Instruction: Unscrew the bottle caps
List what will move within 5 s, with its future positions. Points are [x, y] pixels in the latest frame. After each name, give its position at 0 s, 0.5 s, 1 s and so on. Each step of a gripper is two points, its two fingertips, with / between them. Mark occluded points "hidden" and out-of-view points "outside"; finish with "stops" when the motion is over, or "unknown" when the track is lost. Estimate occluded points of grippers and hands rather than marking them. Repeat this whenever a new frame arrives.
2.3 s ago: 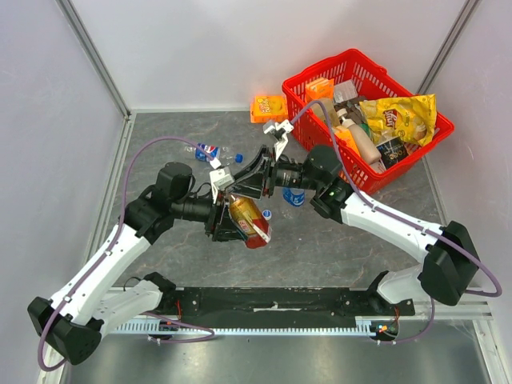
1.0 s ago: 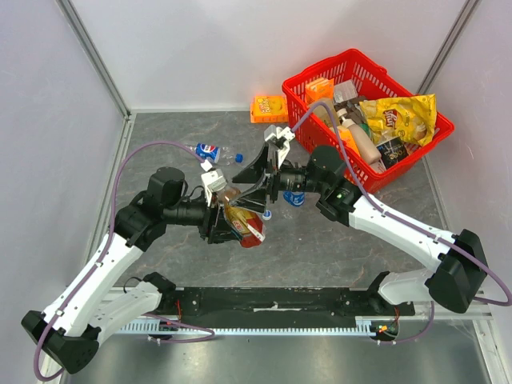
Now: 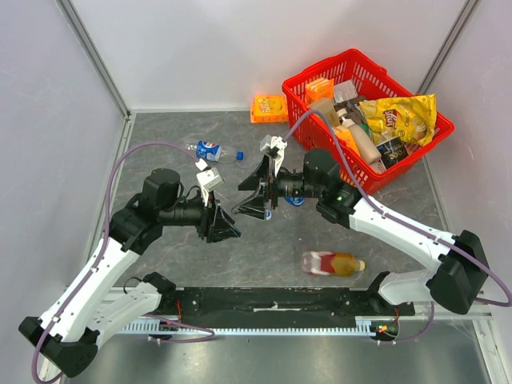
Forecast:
amber tea bottle with yellow cap: [332, 263] [330, 270] [324, 267] [320, 258] [321, 259] hidden [318, 254] [282, 227] [238, 207] [242, 206] [245, 192]
robot's left gripper: [235, 223]/[241, 233] [230, 217]/[242, 234] [239, 221]/[254, 234] [269, 238]/[288, 255] [304, 248]/[321, 270] [304, 254]/[317, 273] [300, 256]/[311, 273] [268, 230]/[284, 246] [216, 212]/[233, 224] [229, 219]/[243, 232] [232, 195]/[242, 205]
robot's right gripper: [233, 209]/[238, 188] [239, 202]/[248, 181] [258, 184]/[271, 162] [286, 176]/[302, 149] [311, 173]/[330, 144] [312, 173]/[332, 145] [307, 172]/[328, 146] [295, 166]/[315, 141] [257, 174]/[274, 157] [257, 167]/[265, 156] [264, 163]/[273, 152]

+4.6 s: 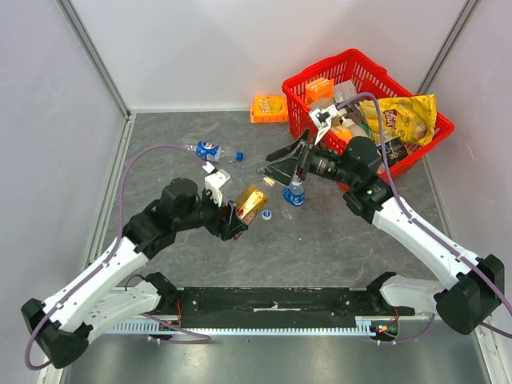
amber tea bottle with yellow cap: [249, 207] [243, 187] [242, 188] [242, 189] [242, 189] [242, 189] [242, 189] [242, 189] [243, 192] [245, 198] [246, 207]
robot's left gripper: [233, 213]/[247, 225] [233, 193]/[242, 205] [231, 192]/[239, 207] [231, 193]/[239, 208] [231, 194]/[239, 209] [231, 193]/[239, 208] [230, 193]/[239, 208] [231, 193]/[239, 208] [232, 194]/[240, 209] [238, 201]/[242, 215] [242, 214]/[238, 228]
robot's right gripper: [259, 168]/[267, 157] [265, 159]/[275, 149] [263, 155]/[271, 151] [263, 155]/[268, 153] [262, 159]/[265, 158] [262, 159]/[264, 158] [262, 159]/[264, 158] [262, 160]/[263, 159] [263, 161]/[264, 160] [266, 166]/[267, 163] [275, 182]/[273, 177]

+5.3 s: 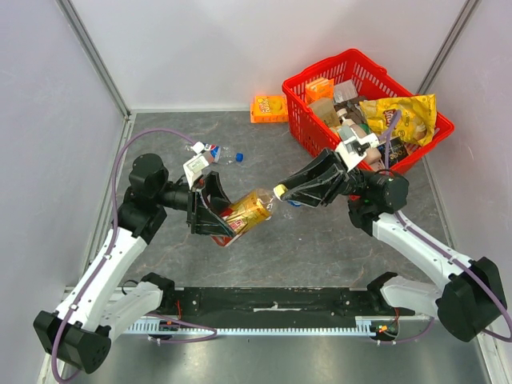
amber tea bottle with yellow cap: [246, 215] [247, 212] [241, 195] [229, 186] [228, 187] [230, 187] [231, 188] [233, 188] [238, 192] [244, 200] [246, 209]
robot's left gripper: [241, 219]/[235, 232] [241, 216]/[238, 229] [230, 199]/[237, 212] [215, 192]/[228, 203] [215, 193]/[228, 204] [217, 194]/[230, 206] [217, 193]/[230, 206] [219, 194]/[232, 207] [227, 197]/[236, 212] [238, 204]/[240, 220] [243, 214]/[239, 231]
robot's right gripper: [281, 192]/[278, 185] [284, 195]/[277, 167] [270, 159]/[277, 142] [257, 156]/[265, 154] [245, 160]/[250, 161] [246, 158]/[250, 160] [250, 158]/[252, 159] [253, 159]/[255, 160] [259, 162]/[260, 161] [270, 170]/[269, 165] [277, 186]/[275, 177]

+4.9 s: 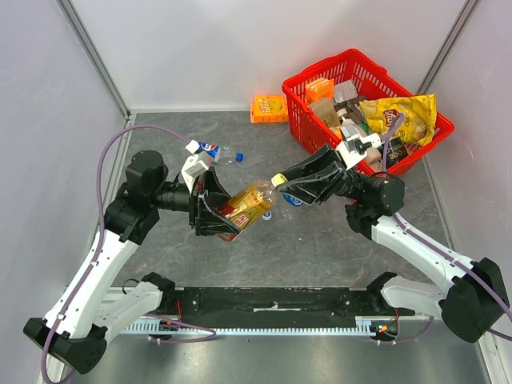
amber tea bottle with yellow cap: [246, 209] [247, 211] [242, 201] [237, 189] [235, 188] [235, 189] stops
robot's left gripper: [242, 211]/[240, 229] [243, 215]/[239, 231] [241, 211]/[243, 226] [227, 195]/[238, 206] [220, 196]/[233, 207] [220, 197]/[233, 208] [221, 199]/[233, 209] stops
robot's right gripper: [277, 183]/[274, 175] [279, 188]/[275, 175] [288, 165]/[288, 139] [258, 151]/[269, 147] [250, 157]/[255, 159] [250, 157]/[254, 160] [252, 159]/[253, 161] stops

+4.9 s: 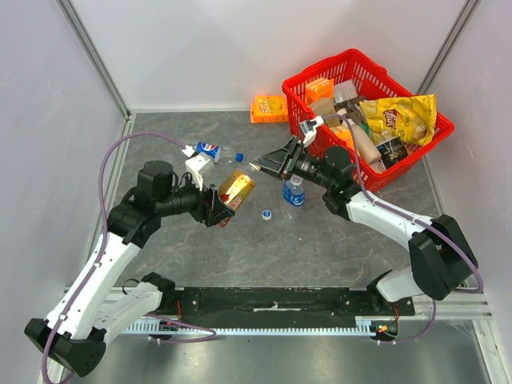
amber tea bottle with yellow cap: [235, 193] [236, 194] [240, 193] [246, 201] [246, 209] [247, 209] [239, 195] [224, 184] [226, 185] [231, 188] [230, 190]
robot's left gripper: [222, 200]/[234, 212] [222, 201]/[234, 212] [231, 200]/[240, 213] [243, 209]/[242, 223] [245, 217]/[238, 232] [242, 217]/[239, 232] [229, 202]/[239, 214] [206, 193]/[222, 203] [209, 197]/[226, 208] [214, 200]/[231, 212] [213, 199]/[229, 212]
robot's right gripper: [253, 160]/[254, 163] [253, 161]/[254, 163] [259, 159]/[258, 158] [272, 169]/[269, 162] [278, 181]/[271, 169] [286, 185]/[278, 153] [270, 148]/[281, 136] [255, 152]/[269, 150] [241, 156]/[252, 158] [240, 155]/[247, 157] [240, 159]/[247, 161]

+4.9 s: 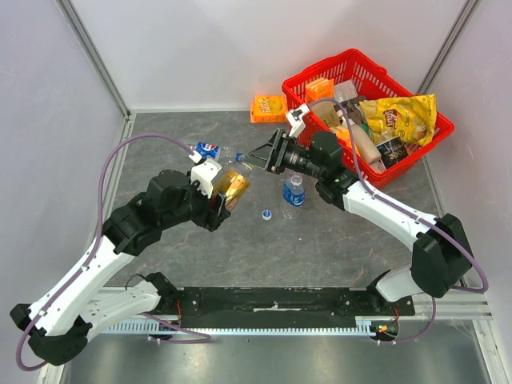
amber tea bottle with yellow cap: [230, 190] [231, 190] [231, 190] [233, 190] [237, 193] [247, 201] [255, 218] [257, 221] [249, 212] [244, 206] [240, 202]
robot's left gripper: [213, 199]/[229, 212] [213, 199]/[230, 212] [214, 199]/[230, 212] [216, 199]/[232, 212] [219, 199]/[235, 213] [237, 205]/[247, 221] [253, 227]/[252, 246] [255, 228]/[253, 247] [245, 218]/[247, 239] [230, 207]/[242, 222] [223, 209]/[238, 221]
robot's right gripper: [240, 158]/[247, 160] [242, 162]/[245, 164] [243, 161]/[245, 163] [246, 159]/[246, 162] [249, 160]/[249, 161] [261, 162]/[259, 159] [276, 184]/[271, 177] [281, 188]/[274, 176] [294, 174]/[282, 147] [262, 150]/[271, 140] [249, 161]/[260, 157]

